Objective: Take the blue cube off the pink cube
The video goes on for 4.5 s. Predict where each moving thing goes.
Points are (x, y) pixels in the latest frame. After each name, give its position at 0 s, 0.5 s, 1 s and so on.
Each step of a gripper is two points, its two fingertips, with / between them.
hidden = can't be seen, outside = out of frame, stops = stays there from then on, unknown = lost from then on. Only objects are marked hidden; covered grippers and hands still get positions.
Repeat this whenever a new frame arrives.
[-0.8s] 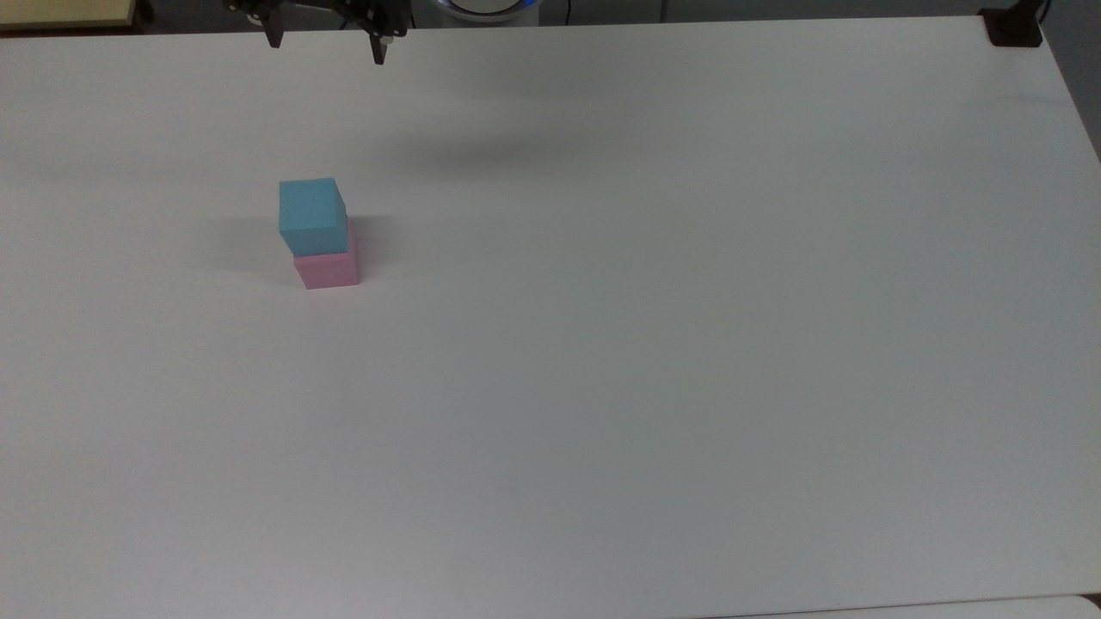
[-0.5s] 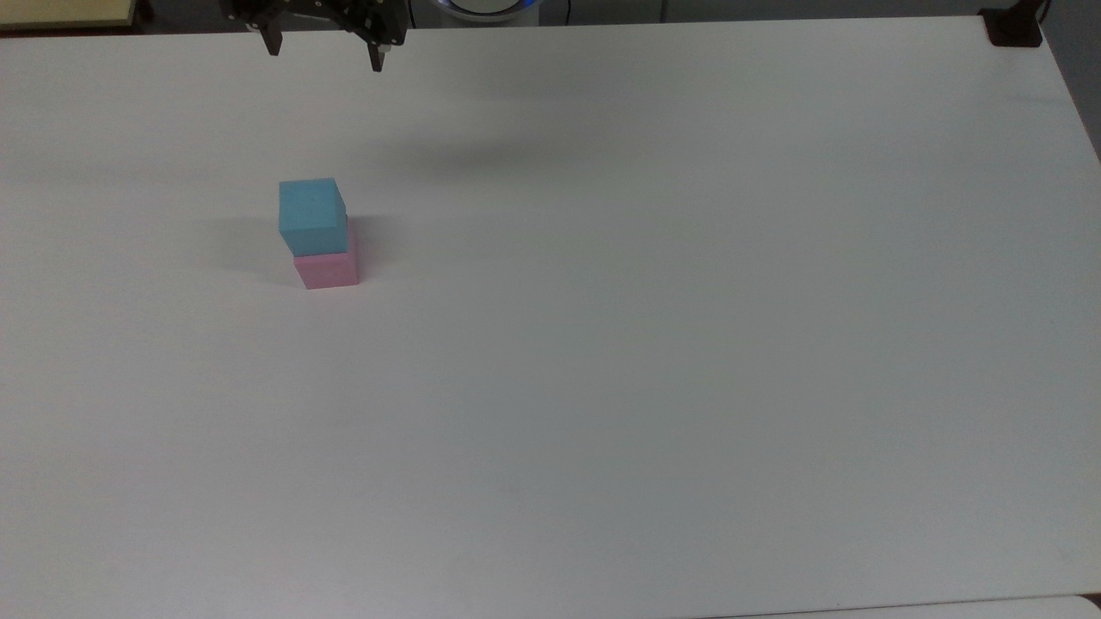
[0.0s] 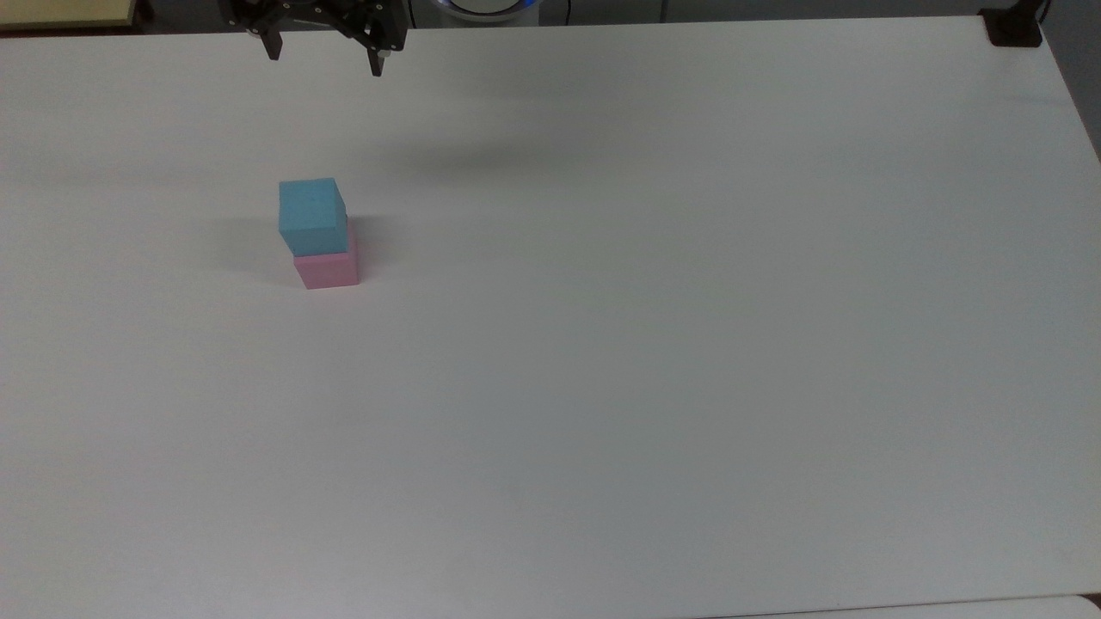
blue cube: (313, 217) (313, 217) (313, 217) (315, 213) (344, 193) (481, 177) (566, 187) (564, 196) stops
gripper: (282, 55)/(374, 71) (227, 92)/(319, 109) (220, 155)/(305, 152) (269, 202)/(345, 194) (299, 175)/(347, 168) (462, 167)/(505, 157) (544, 181)/(582, 170) (537, 189)/(590, 176) (516, 161)/(591, 155) (378, 61)/(469, 70)

